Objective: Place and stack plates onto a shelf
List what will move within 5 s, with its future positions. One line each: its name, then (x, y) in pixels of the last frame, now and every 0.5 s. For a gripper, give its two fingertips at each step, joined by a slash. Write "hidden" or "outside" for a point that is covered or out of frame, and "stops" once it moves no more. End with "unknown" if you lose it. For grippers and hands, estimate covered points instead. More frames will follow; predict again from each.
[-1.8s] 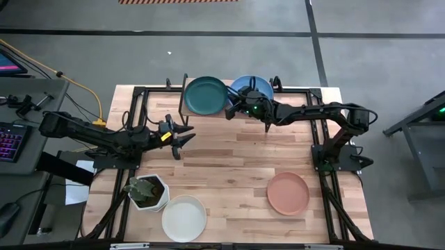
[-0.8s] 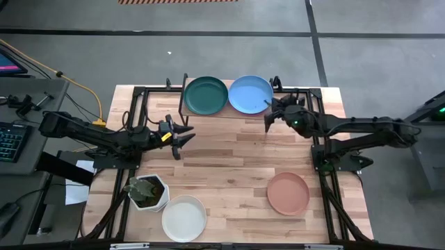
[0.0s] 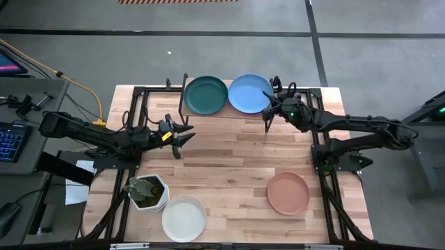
pink plate: (288, 194) (288, 194) (288, 194) (288, 194) (288, 194) (288, 194) (280, 198) (251, 156) (242, 97) (250, 89) (251, 92)
robot's right gripper: (269, 98)/(269, 98) (267, 118)/(267, 118) (267, 175)/(267, 175) (274, 184)/(274, 180) (276, 179)/(276, 171) (282, 178)/(281, 171) (281, 178)/(281, 177) (247, 159)/(247, 159) (259, 80)/(259, 80) (269, 81)/(269, 81) (267, 83)/(267, 83)

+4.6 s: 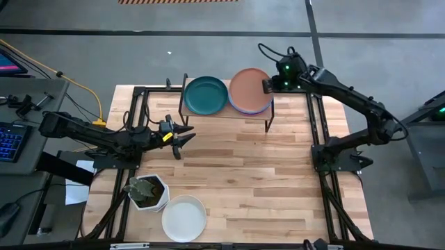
robot's left gripper: (194, 128)/(196, 134) (194, 128)/(196, 134) (194, 128)/(196, 134) (194, 128)/(196, 134) (194, 110)/(197, 116) (218, 110)/(218, 118) (234, 167)/(231, 175) (226, 192)/(222, 198) (210, 199)/(206, 203) (207, 205)/(202, 209) (206, 205)/(201, 209)
robot's right gripper: (269, 82)/(269, 82) (267, 85)/(267, 84) (267, 85)/(270, 83) (276, 99)/(281, 94) (278, 113)/(282, 109) (267, 125)/(269, 119) (261, 127)/(264, 122) stops

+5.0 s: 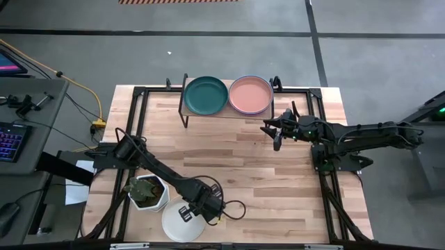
white plate: (184, 219) (184, 219) (184, 219) (186, 220) (192, 214) (216, 168) (229, 121) (217, 106) (206, 90) (206, 93) (206, 95)
robot's left gripper: (206, 205)/(201, 209) (206, 204)/(202, 208) (205, 206)/(202, 208) (204, 206)/(204, 207) (206, 199)/(206, 199) (223, 158)/(223, 158) (204, 67)/(204, 67) (181, 74)/(181, 74) (185, 83)/(185, 83) (184, 83)/(186, 83) (189, 74)/(194, 77)

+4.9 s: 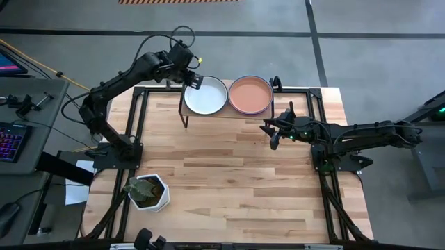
robot's left gripper: (187, 76)/(191, 78) (218, 88)/(221, 93) (209, 123)/(209, 130) (203, 133)/(202, 139) (202, 142)/(201, 149) (201, 144)/(200, 151) (184, 129)/(184, 136) (182, 131)/(181, 138) (176, 124)/(176, 130) (175, 132)/(174, 138) (178, 142)/(177, 148)

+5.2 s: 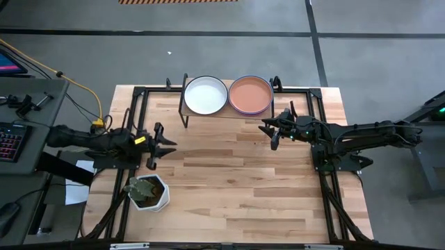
robot's left gripper: (177, 145)/(177, 149) (178, 138)/(178, 139) (180, 139)/(180, 139) (180, 142)/(180, 142) (180, 142)/(180, 142) (180, 142)/(180, 142) (177, 139)/(177, 139) stops
robot's right gripper: (259, 127)/(261, 121) (259, 127)/(261, 121) (259, 127)/(261, 121) (259, 127)/(262, 122) (259, 127)/(262, 122) (259, 127)/(262, 121) (259, 127)/(261, 121) (259, 127)/(262, 122) (276, 133)/(278, 127) (277, 145)/(277, 138) (277, 143)/(277, 142)

